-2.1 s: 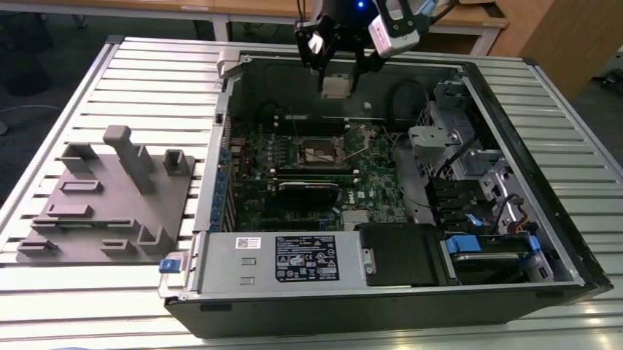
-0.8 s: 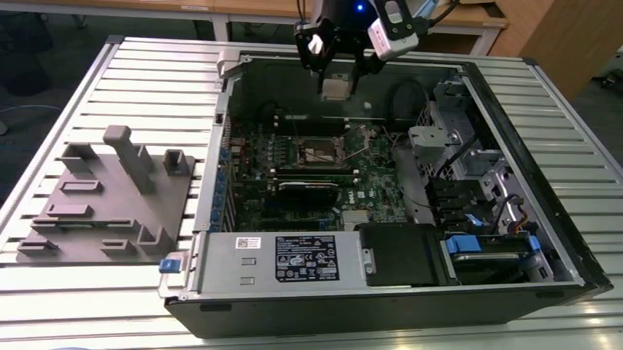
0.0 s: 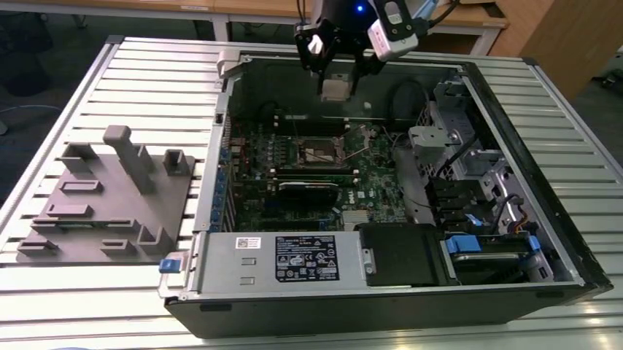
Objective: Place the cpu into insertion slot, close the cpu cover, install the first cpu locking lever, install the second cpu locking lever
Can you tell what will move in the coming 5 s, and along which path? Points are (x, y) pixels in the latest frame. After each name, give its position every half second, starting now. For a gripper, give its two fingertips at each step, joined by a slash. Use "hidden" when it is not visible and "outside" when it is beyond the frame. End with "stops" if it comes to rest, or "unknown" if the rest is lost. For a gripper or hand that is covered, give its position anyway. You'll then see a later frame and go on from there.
silver CPU chip: (336, 90) (335, 92) (335, 93) (335, 93) (335, 94) (335, 95) (334, 97) (333, 99) stops
gripper: (349, 93)/(321, 91) (349, 94)/(321, 92) (348, 95)/(320, 94) (348, 96)/(320, 94) (348, 96)/(320, 95) (348, 97)/(320, 96) (347, 100)/(320, 99) (347, 102)/(319, 101) (346, 104)/(319, 103) stops

